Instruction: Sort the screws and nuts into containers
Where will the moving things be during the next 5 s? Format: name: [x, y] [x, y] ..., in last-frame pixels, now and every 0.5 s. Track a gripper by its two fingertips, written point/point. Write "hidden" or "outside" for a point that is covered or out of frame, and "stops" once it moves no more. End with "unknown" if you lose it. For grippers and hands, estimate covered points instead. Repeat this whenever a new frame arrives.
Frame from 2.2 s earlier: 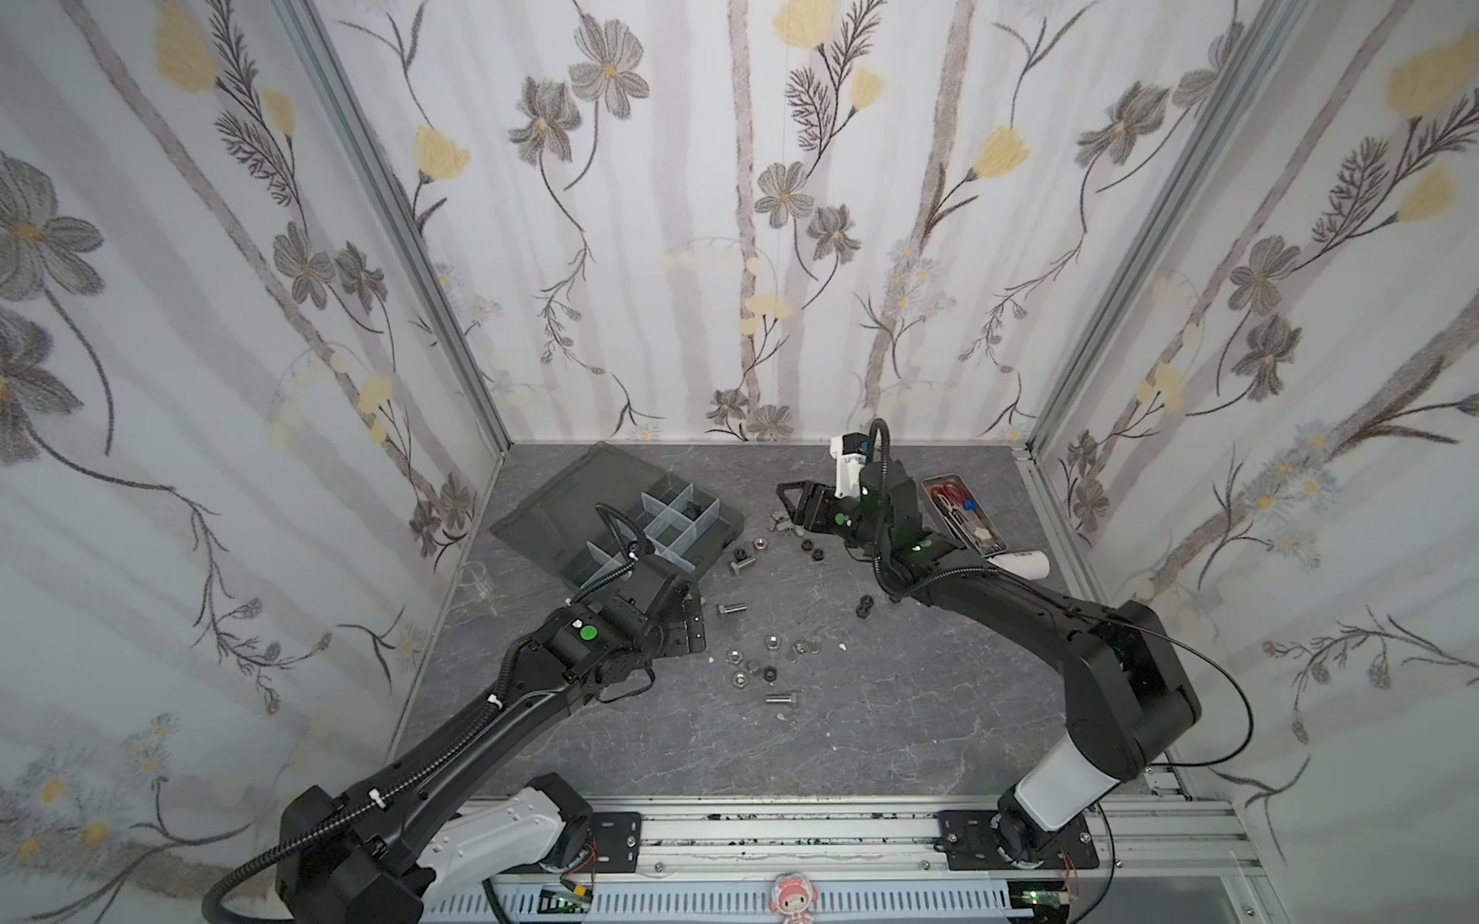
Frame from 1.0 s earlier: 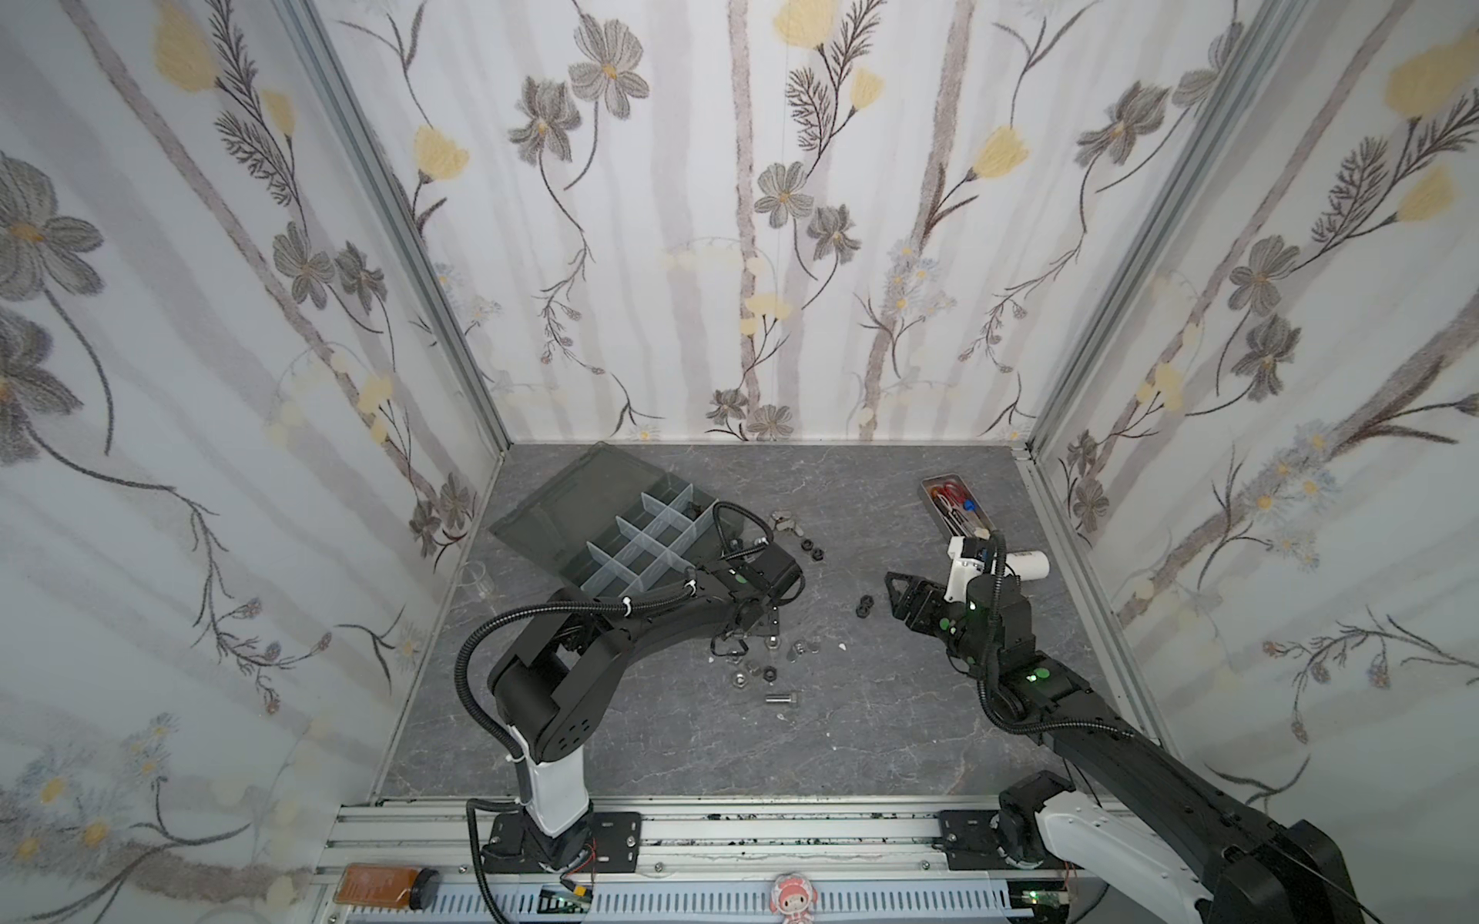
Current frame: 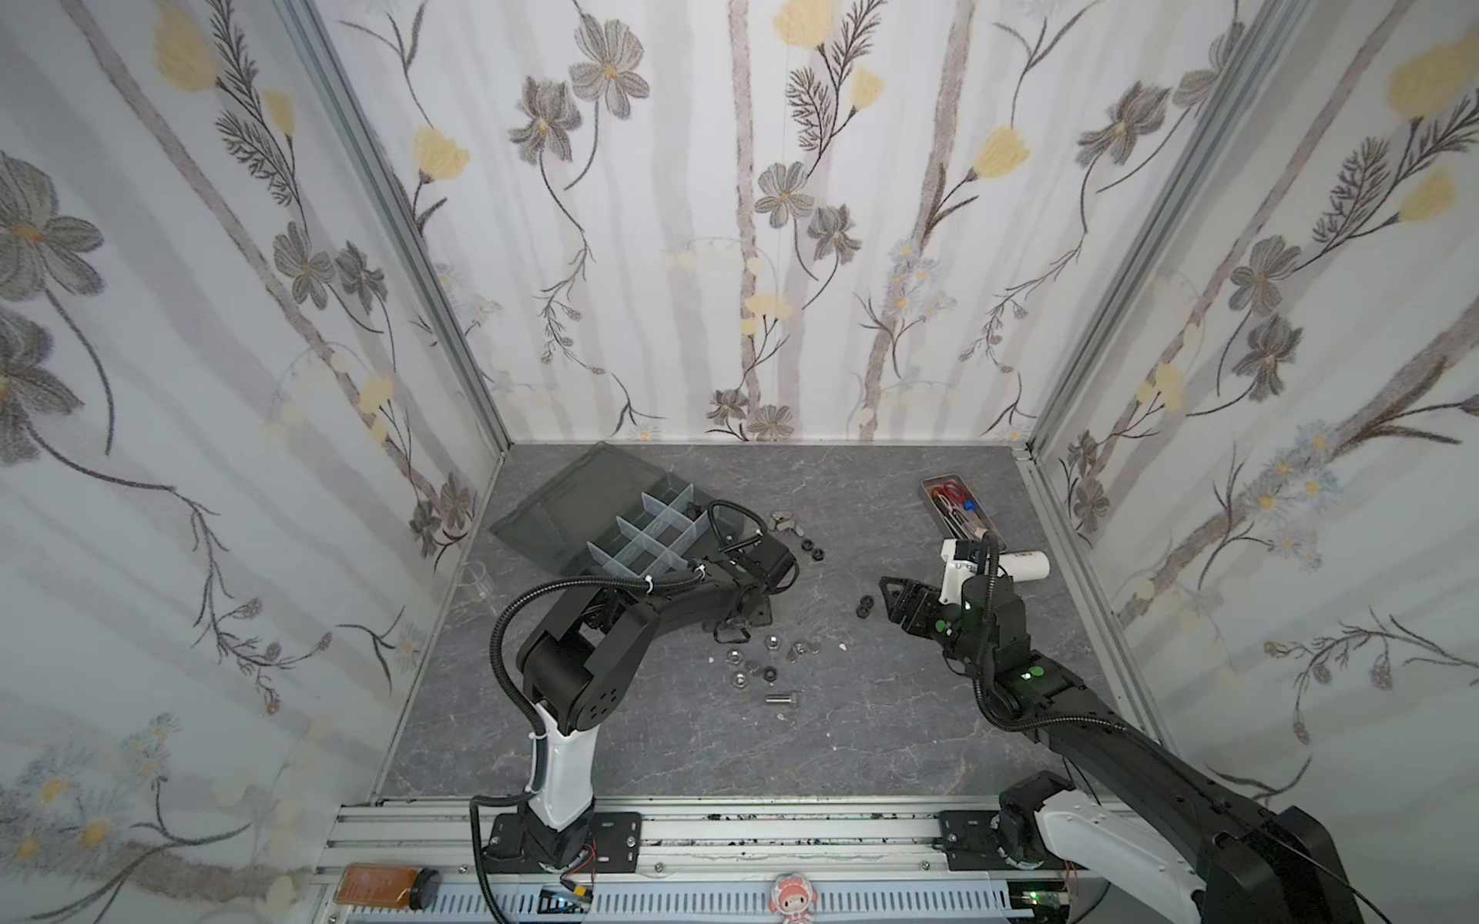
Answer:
left gripper: [765, 624]/[765, 608] [763, 621]/[763, 610] [759, 607]/[759, 595] [734, 580]/[735, 569] [703, 550]/[705, 541] [692, 541]/[697, 533] [684, 533]/[690, 524] [684, 531]/[687, 513] [684, 529]/[684, 501] [671, 567]/[664, 534] [663, 586]/[654, 550]
right gripper: [880, 580]/[890, 619] [880, 580]/[890, 619] [877, 581]/[888, 619] [866, 586]/[881, 623] [854, 594]/[870, 629] [847, 595]/[863, 630] [837, 594]/[853, 629] [815, 586]/[830, 618] [793, 577]/[806, 608] [746, 569]/[757, 598] [727, 565]/[736, 591]

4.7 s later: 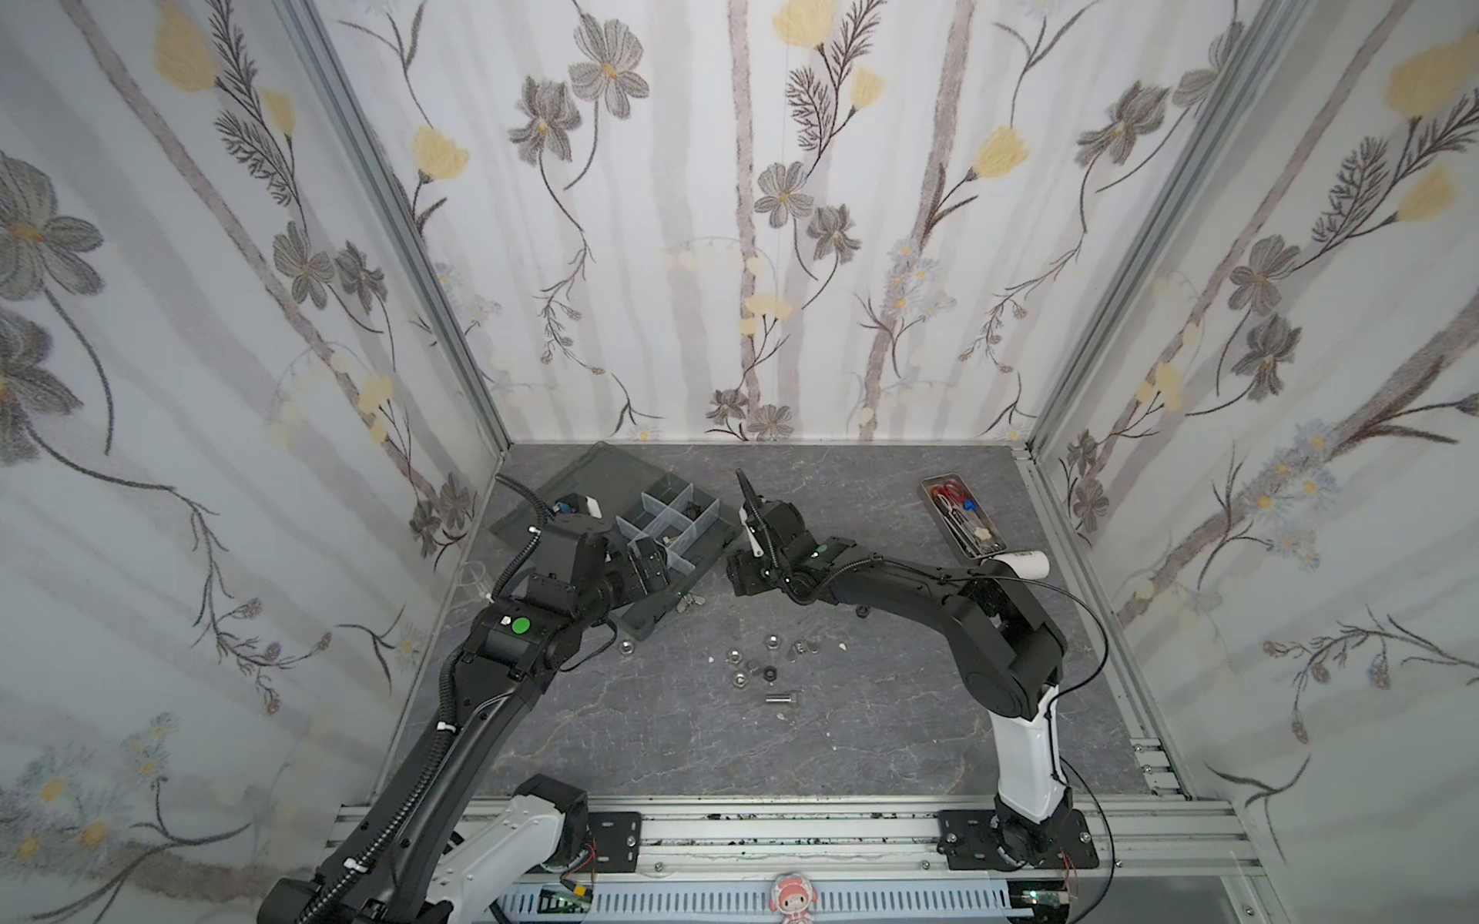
left gripper: [666, 582]/[656, 547] [662, 588]/[652, 551] [658, 594]/[649, 555] [654, 601]/[645, 559] [652, 599]/[643, 557] [651, 598]/[642, 556] [649, 596]/[640, 554] [649, 598]/[640, 557] [647, 608]/[638, 566] [646, 614]/[637, 572] [645, 620]/[636, 579]
right gripper: [728, 566]/[737, 594] [727, 564]/[736, 590] [726, 563]/[734, 586] [726, 561]/[733, 582] [719, 554]/[726, 573] [713, 546]/[720, 564] [707, 538]/[714, 554] [684, 531]/[691, 547] [663, 529]/[670, 545] [660, 524]/[668, 544] [657, 518]/[666, 543]

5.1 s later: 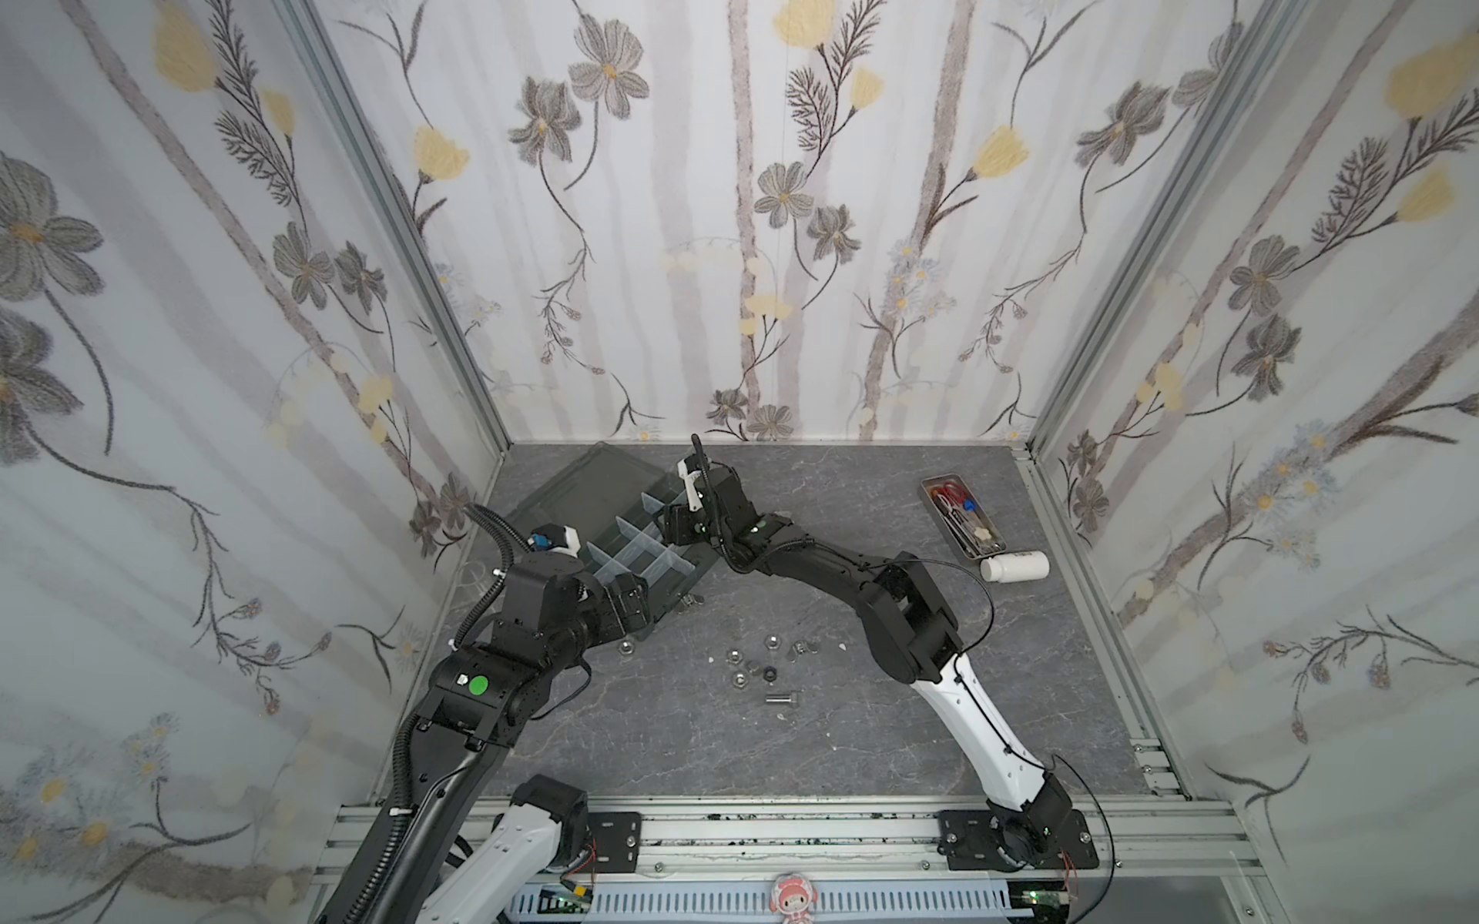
left gripper: [645, 621]/[636, 580] [695, 655]/[690, 609] [741, 692]/[740, 645] [779, 735]/[781, 693] [800, 755]/[806, 716] [816, 751]/[823, 716] [814, 741]/[819, 714] [812, 731]/[816, 711] [811, 719]/[813, 705] [804, 687]/[807, 674] [769, 613]/[772, 601]
right gripper: [656, 517]/[666, 543] [736, 513]/[748, 543] [805, 514]/[817, 547] [857, 522]/[867, 557] [871, 529]/[878, 564] [878, 545]/[883, 580] [884, 547]/[889, 582] [890, 548]/[896, 585] [894, 550]/[901, 587] [893, 552]/[900, 589] [885, 562]/[892, 599]

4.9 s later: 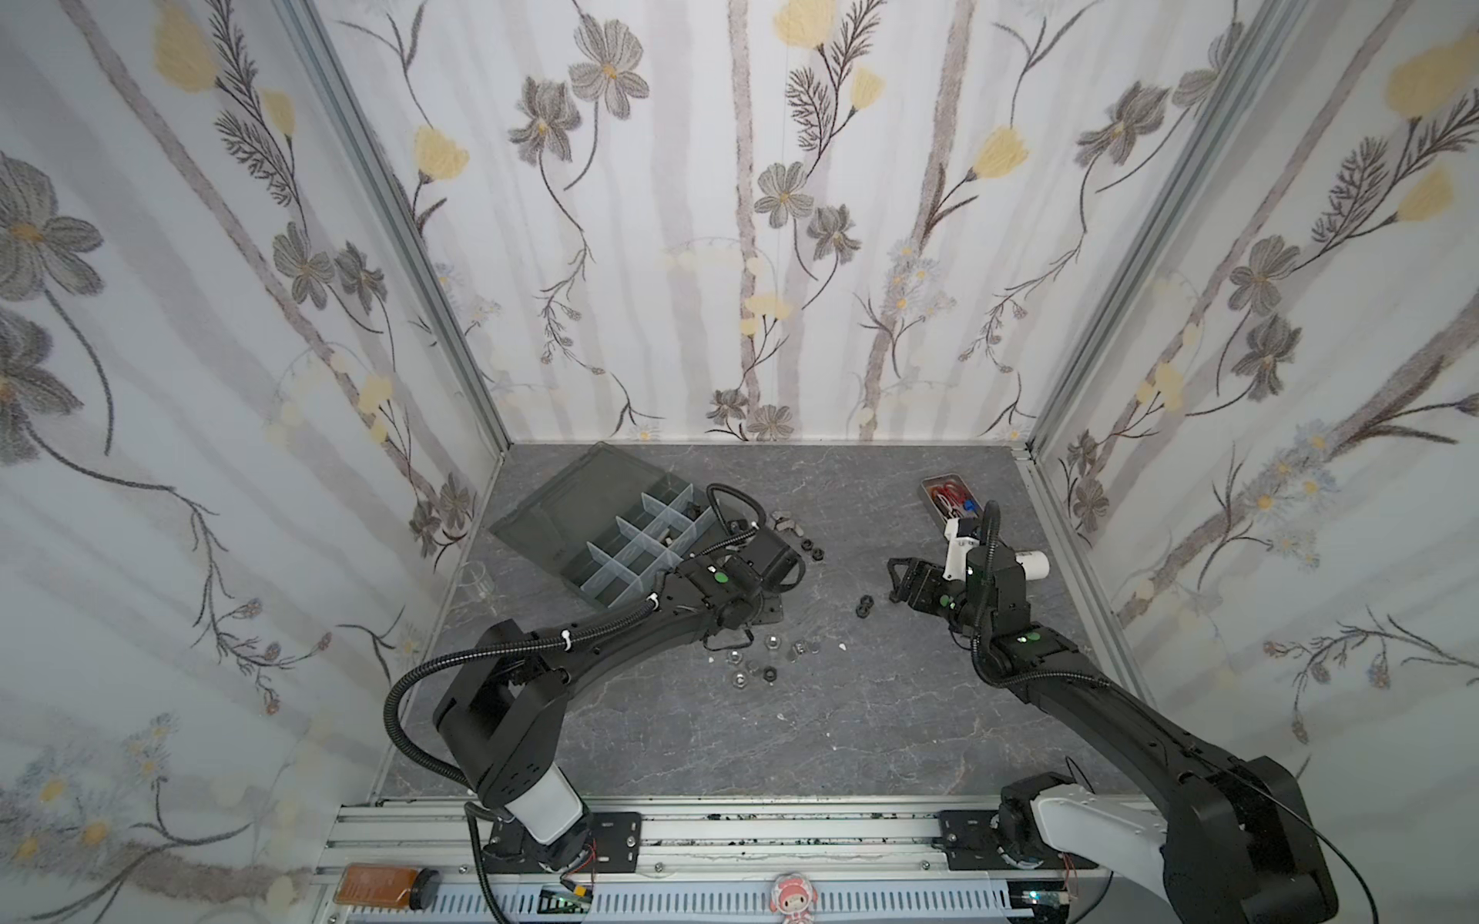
left gripper: [776, 619]/[779, 608] [740, 586]/[744, 576] [704, 553]/[709, 544] [683, 534]/[688, 522] [685, 536]/[686, 517] [688, 538]/[684, 512] [695, 569]/[688, 533] [697, 601]/[690, 562] [697, 618]/[691, 577] stops
right gripper: [887, 561]/[894, 598] [876, 565]/[885, 602] [864, 568]/[875, 605] [855, 574]/[867, 611] [850, 584]/[863, 619] [845, 594]/[858, 627] [832, 623]/[849, 656] [817, 656]/[835, 691] [795, 655]/[813, 684] stops

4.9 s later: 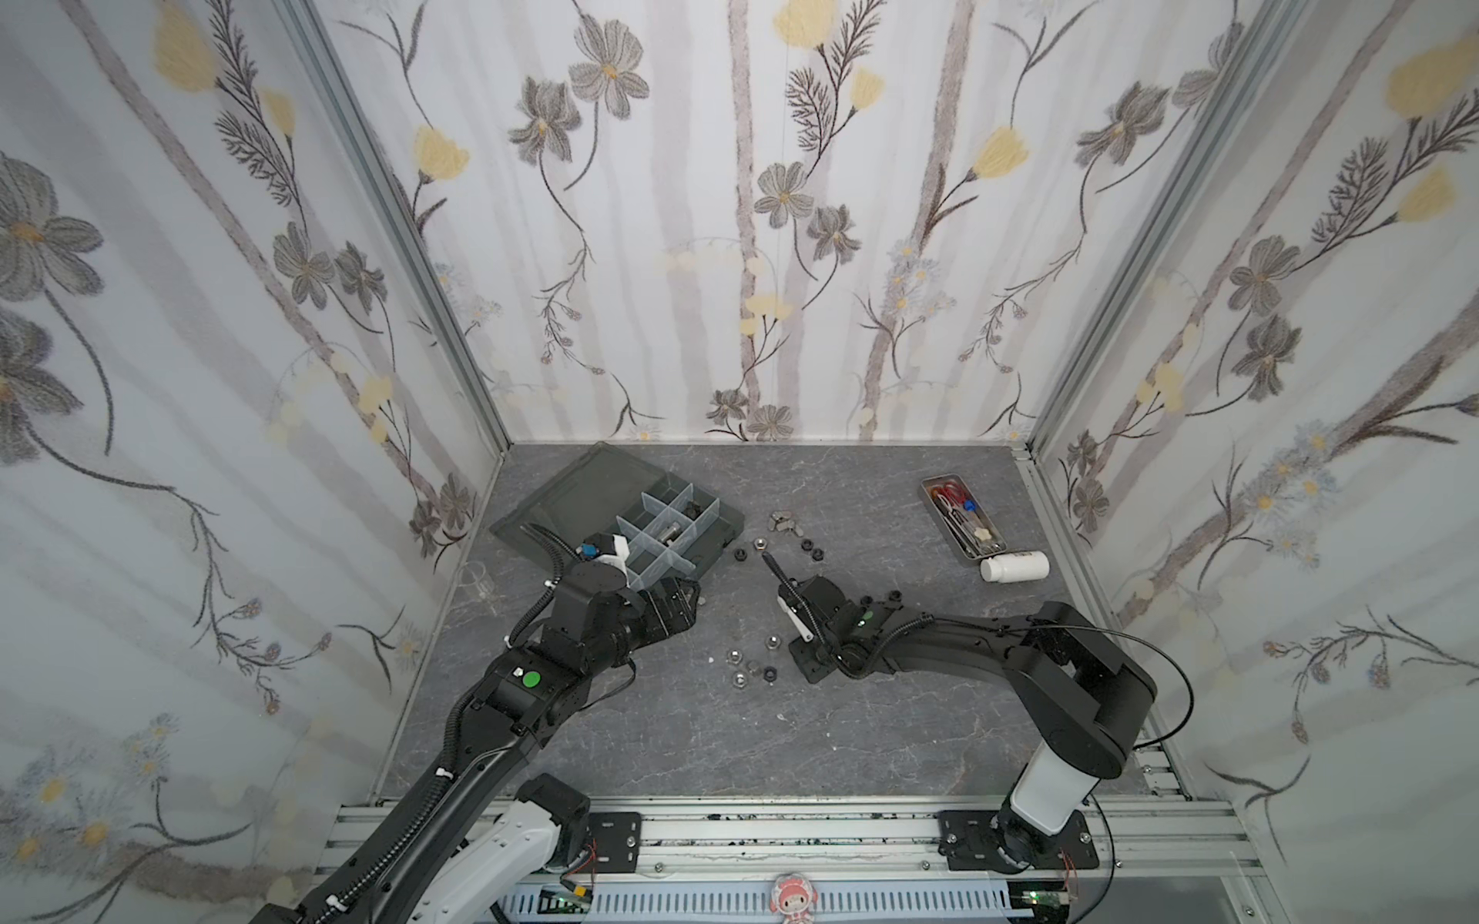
left gripper: [693, 624]/[689, 582] [693, 624]/[689, 582] [693, 624]/[689, 582] [688, 629]/[683, 588] [682, 640]/[675, 598] [682, 645]/[675, 603] [682, 649]/[675, 607] [684, 647]/[679, 605] [699, 647]/[694, 603] [714, 647]/[709, 605] [728, 640]/[726, 608]
right gripper: [790, 654]/[806, 679] [793, 658]/[806, 679] [791, 655]/[805, 676] [771, 620]/[783, 643] [737, 564]/[746, 582] [717, 539]/[726, 555] [706, 523]/[715, 539] [700, 509]/[712, 532] [735, 506]/[751, 533] [806, 522]/[820, 557] [823, 534]/[841, 571]

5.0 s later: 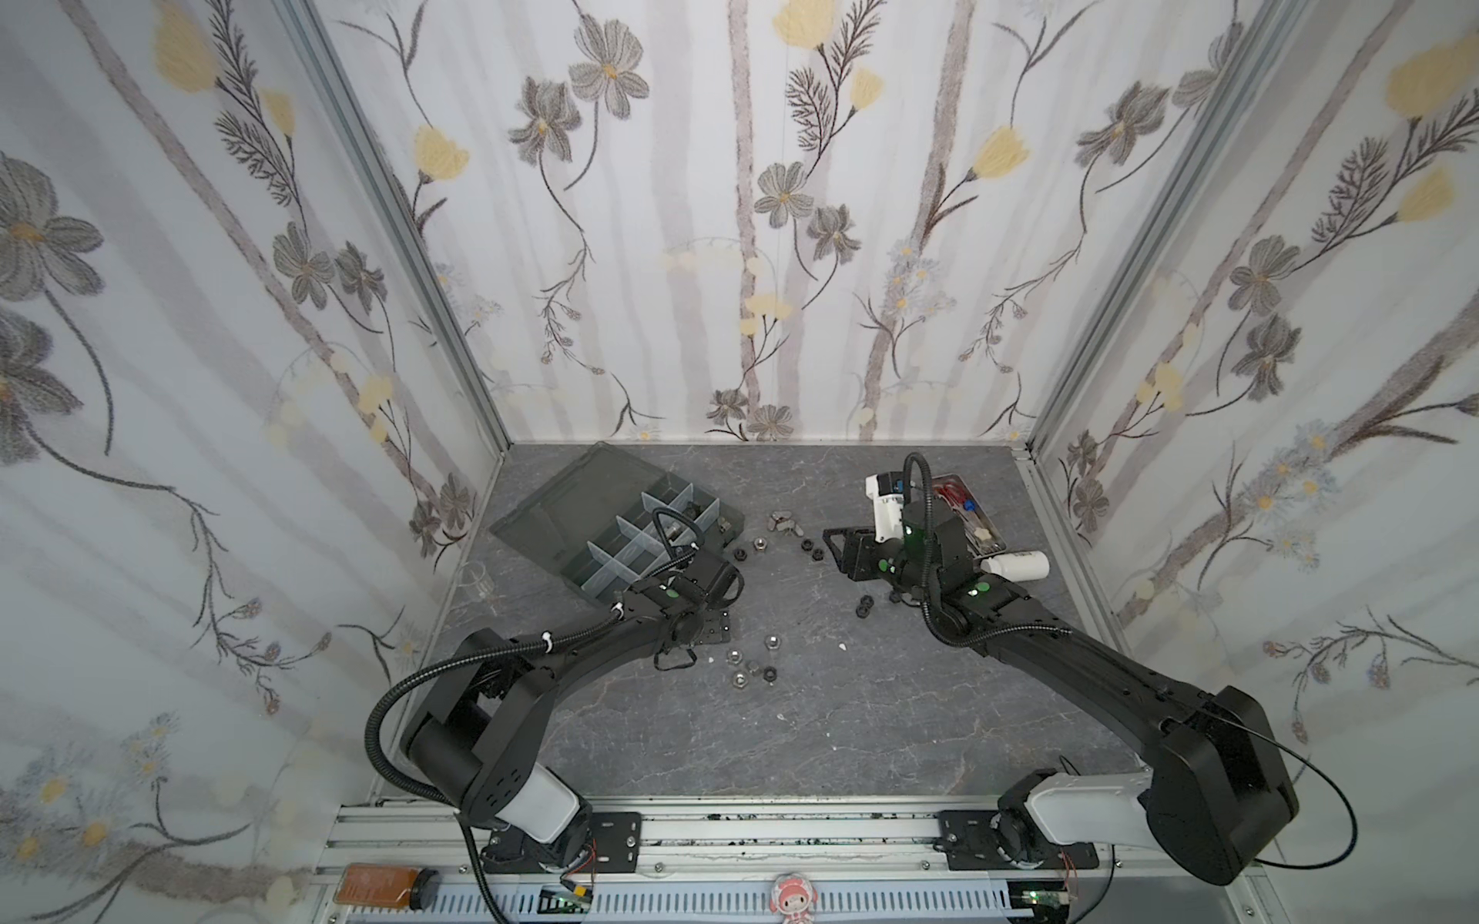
left gripper: [728, 640]/[726, 608] [742, 626]/[739, 603] [752, 609]/[752, 596] [767, 600]/[767, 589] [766, 608]/[766, 596] [769, 608]/[769, 598] [754, 582]/[754, 573] [727, 546]/[729, 539] [719, 533]/[723, 526] [728, 529]/[727, 510] [723, 554]/[716, 520]
right gripper: [823, 534]/[841, 571] [834, 536]/[850, 575] [840, 536]/[858, 575] [846, 536]/[862, 576] [848, 538]/[864, 577] [848, 538]/[864, 577] [848, 541]/[864, 581] [848, 548]/[864, 587] [848, 552]/[864, 591] [837, 547]/[851, 582] [809, 522]/[820, 554]

